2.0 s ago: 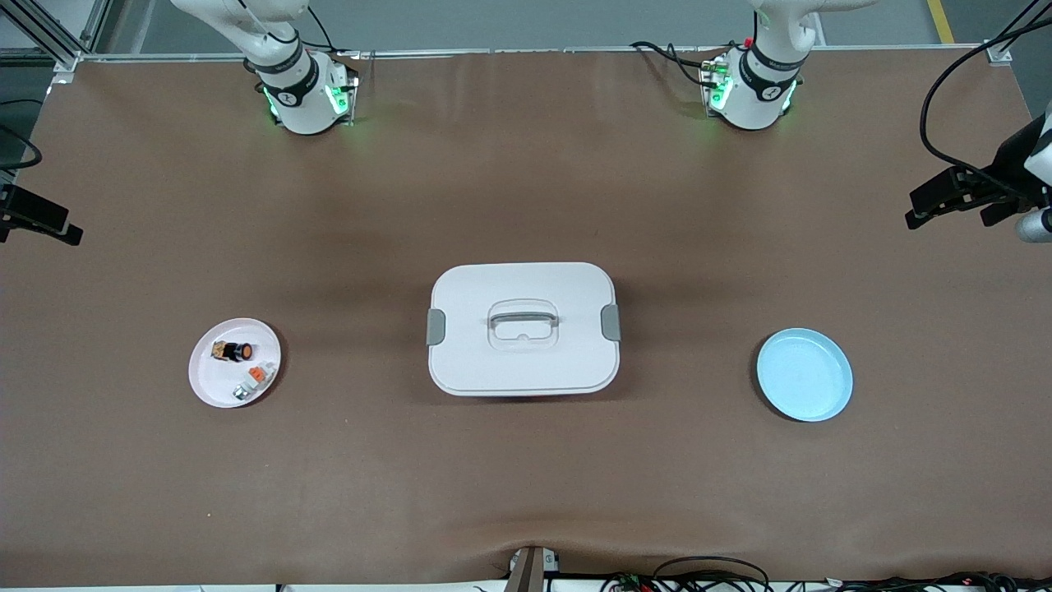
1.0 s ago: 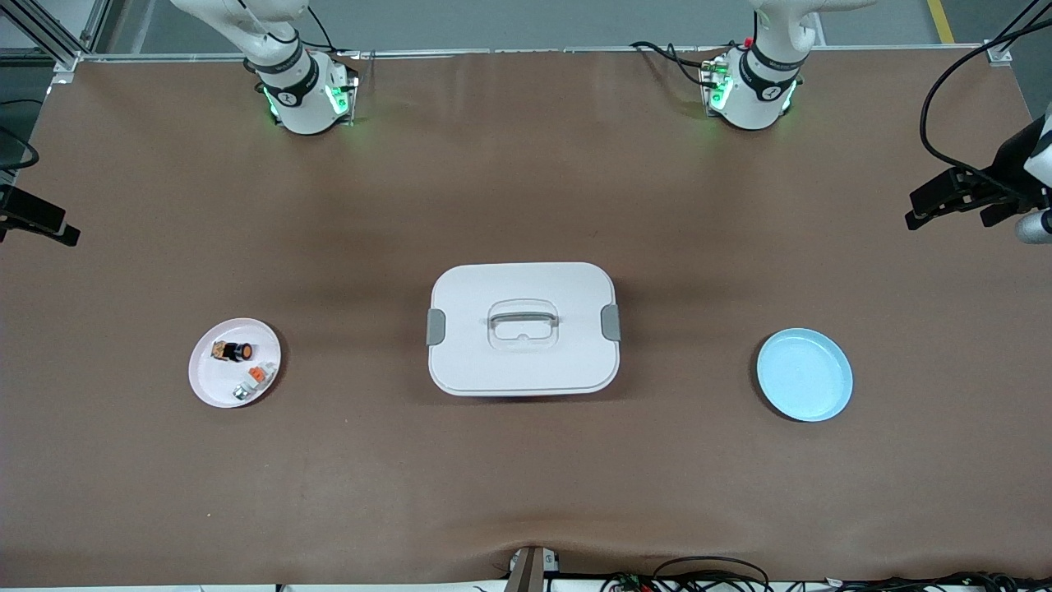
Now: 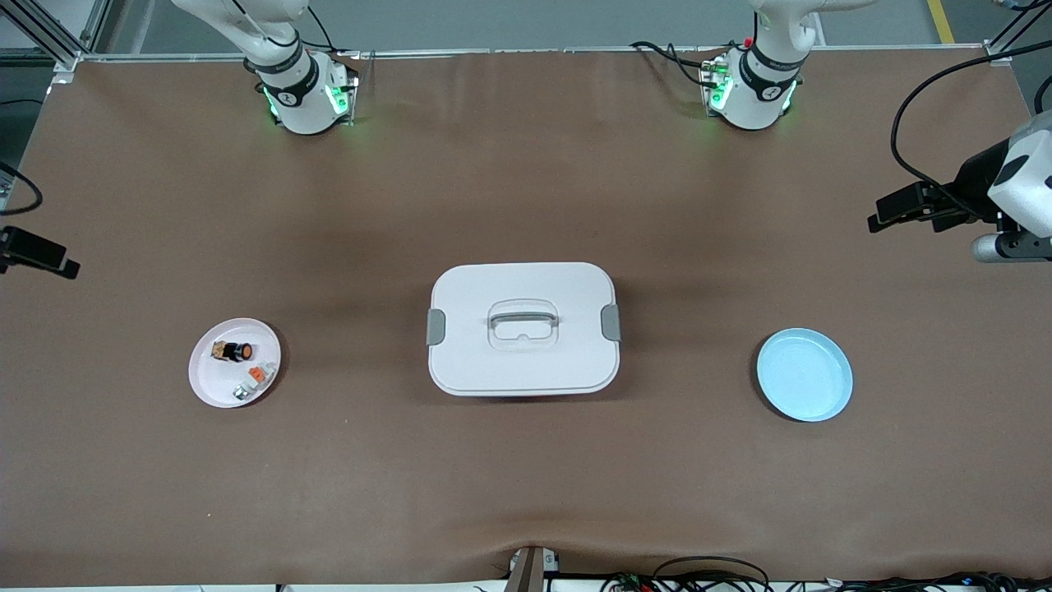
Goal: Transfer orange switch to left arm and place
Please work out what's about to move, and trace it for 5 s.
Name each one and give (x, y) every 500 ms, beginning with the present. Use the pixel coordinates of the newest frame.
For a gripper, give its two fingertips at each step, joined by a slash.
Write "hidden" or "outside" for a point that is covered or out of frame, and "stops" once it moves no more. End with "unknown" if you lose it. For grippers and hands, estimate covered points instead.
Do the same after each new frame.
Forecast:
robot's left gripper: (872, 227)/(931, 226) (828, 248)/(872, 251) (786, 241)/(822, 252) (693, 232)/(733, 252) (629, 205)/(668, 227) (627, 214)/(663, 232) (627, 233)/(659, 242) (604, 238)/(645, 237) (575, 228)/(624, 229) (574, 216)/(626, 227) (591, 196)/(635, 222)
robot's right gripper: (8, 265)/(73, 271) (51, 302)/(110, 307) (108, 330)/(161, 335) (156, 344)/(203, 345) (177, 342)/(222, 341) (190, 347)/(232, 347) (200, 348)/(241, 349) (208, 349)/(248, 350) (208, 350)/(248, 351) (215, 351)/(246, 351) (220, 346)/(249, 348)

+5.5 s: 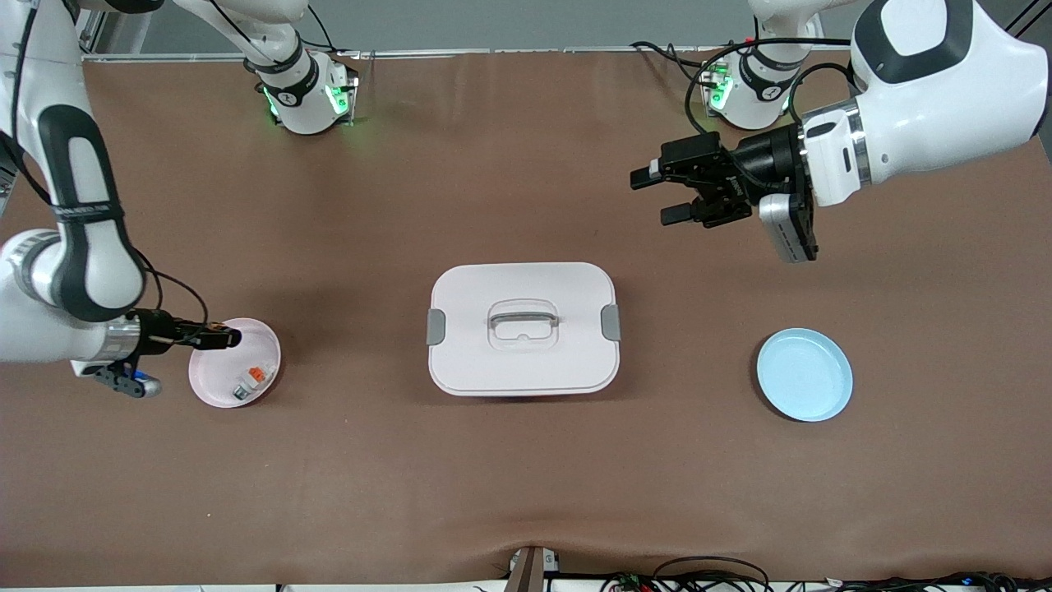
black and orange switch: (225, 339) (261, 323) (296, 307) (362, 293) (421, 273) (457, 240) (466, 219) (466, 205) (469, 199) (475, 196) (480, 192)
robot's left gripper: (631, 183)/(659, 217) (628, 214)/(653, 239) (603, 223)/(630, 246) (572, 199)/(603, 226) (546, 193)/(579, 218) (488, 185)/(526, 208) (468, 187)/(507, 209) (476, 183)/(515, 206) (486, 178)/(525, 200) (483, 176)/(523, 198) (472, 184)/(511, 205)
robot's right gripper: (211, 328)/(235, 337) (235, 307)/(254, 333) (295, 285)/(304, 325) (374, 276)/(375, 321) (429, 254)/(425, 301) (462, 223)/(457, 271) (479, 194)/(477, 242) (470, 182)/(470, 229) (480, 176)/(481, 222) (485, 176)/(485, 221) (489, 166)/(489, 213)

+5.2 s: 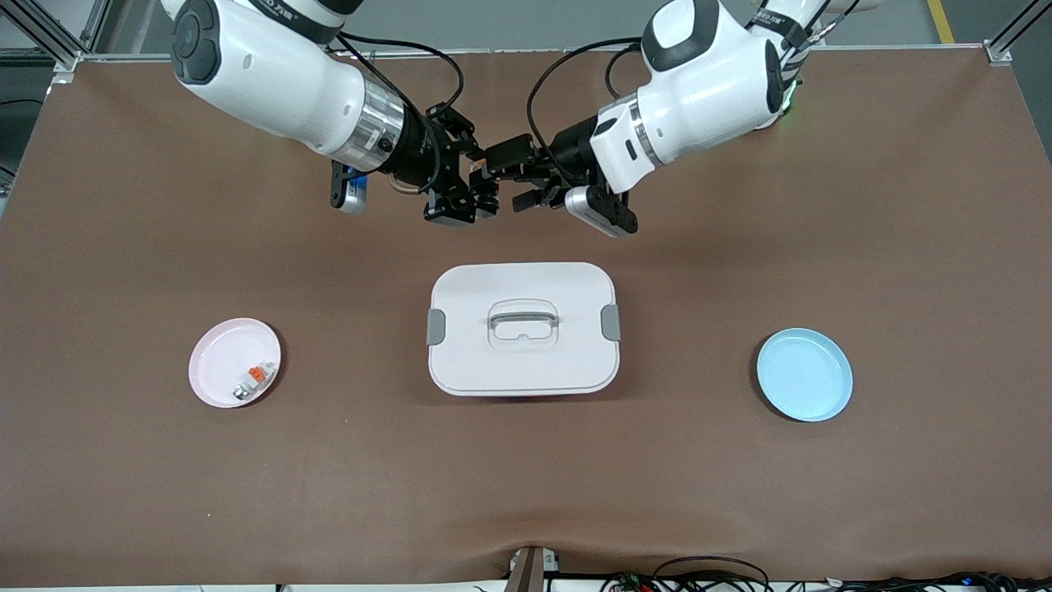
black and orange switch: (483, 191) (488, 188) (492, 186) (494, 191) (504, 200) (544, 209) (624, 217) (715, 234) (792, 250) (861, 258) (889, 280)
robot's left gripper: (471, 183)/(511, 204) (469, 182)/(506, 202) (472, 188)/(487, 196) (473, 189)/(488, 197) (479, 195)/(494, 202) (522, 210)/(539, 215) (604, 214)/(622, 216) (702, 243)/(720, 240) (776, 264)/(792, 259) (851, 277)/(864, 269) (890, 304)/(898, 291)
robot's right gripper: (491, 165)/(491, 211) (496, 162)/(496, 208) (498, 162)/(499, 208) (497, 161)/(498, 211) (483, 164)/(488, 222) (365, 194)/(403, 228) (250, 216)/(306, 224) (93, 235)/(157, 226) (51, 231)/(121, 230) (13, 225)/(83, 230) outside/(65, 241)

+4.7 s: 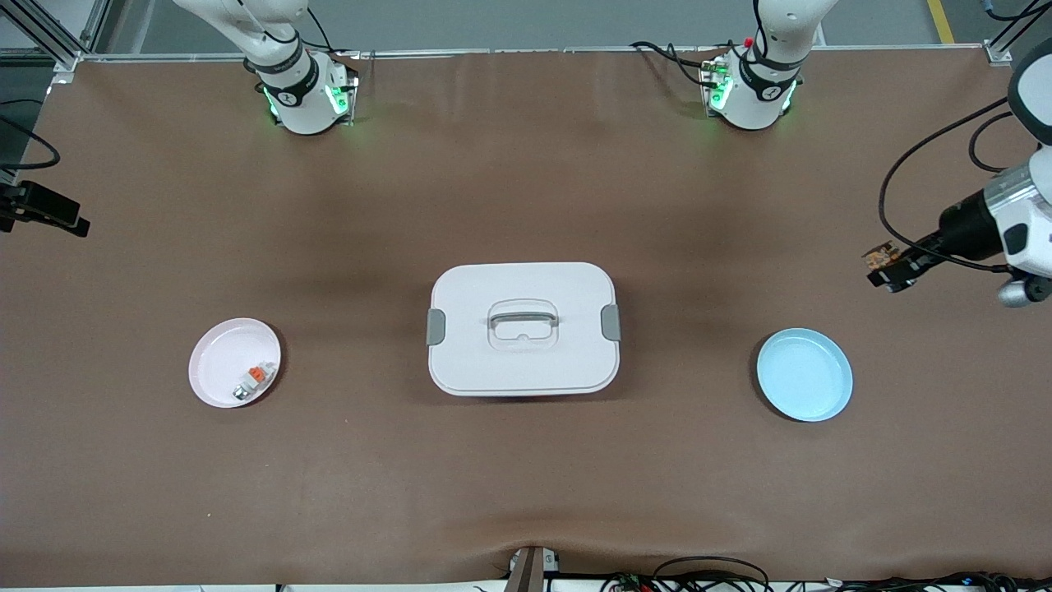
black and orange switch: (883, 260) (892, 289) (881, 307) (853, 334) (838, 349) (824, 364) (819, 373) (815, 378) (811, 381) stops
robot's left gripper: (873, 282)/(884, 273) (889, 311)/(895, 297) (881, 327)/(880, 310) (859, 347)/(855, 330) (835, 363)/(831, 347) (822, 378)/(819, 361) (823, 384)/(819, 368) (817, 388)/(814, 372) (812, 392)/(809, 376) (810, 392)/(807, 376) (815, 407)/(808, 367)
robot's right gripper: (14, 225)/(84, 230) outside/(66, 243) (10, 239)/(74, 244) (25, 243)/(92, 246) (18, 250)/(88, 253) (9, 254)/(78, 258) (15, 249)/(84, 252) (28, 243)/(92, 247) (32, 237)/(96, 241) (25, 238)/(93, 242) (21, 240)/(89, 244)

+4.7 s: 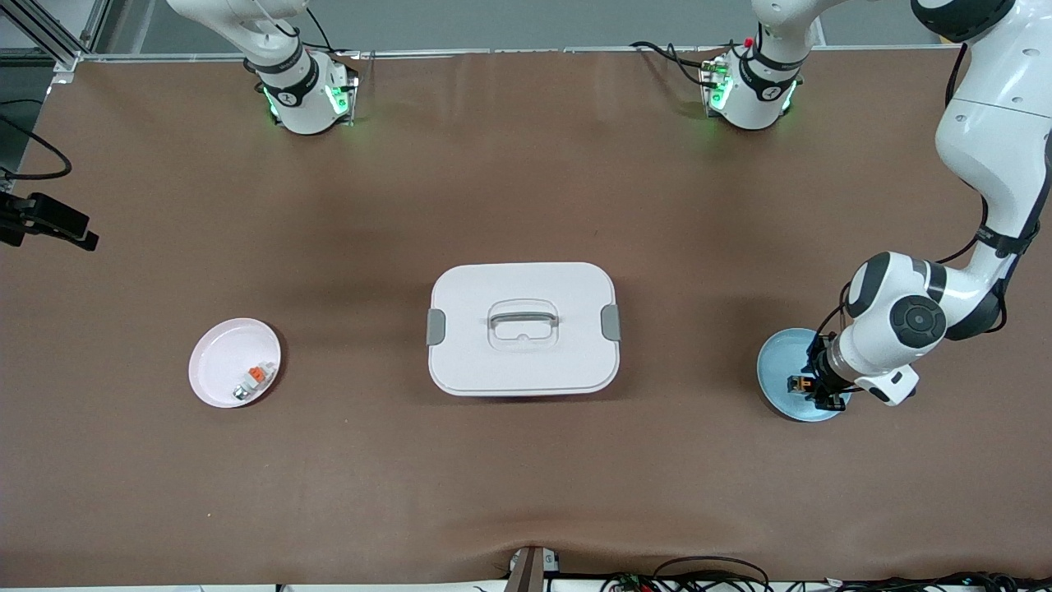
robot's left gripper: (811, 399)/(807, 374) (816, 411)/(809, 368) (819, 407)/(826, 365) (842, 381)/(865, 345) (886, 338)/(928, 316) (936, 303)/(988, 285) (972, 279)/(1031, 258) (974, 269)/(1037, 253) (975, 259)/(1039, 245) stops

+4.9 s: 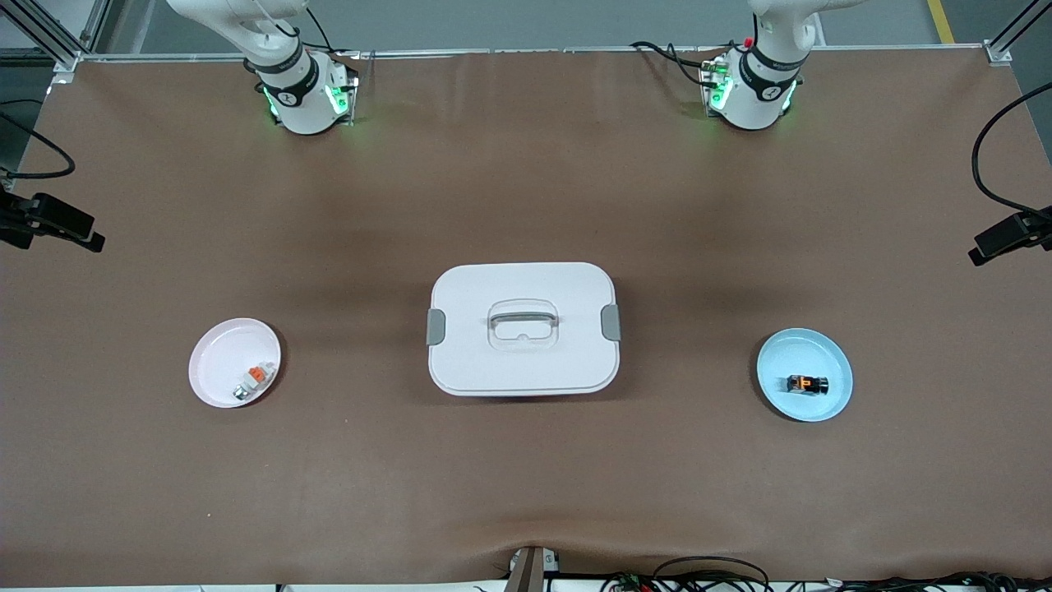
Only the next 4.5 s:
robot's left gripper: (975, 260)/(1039, 246) (972, 261)/(1036, 247) (954, 264)/(1013, 252) (913, 262)/(974, 255) (913, 214)/(978, 211) (914, 203)/(981, 200) (933, 216)/(1001, 210) stops

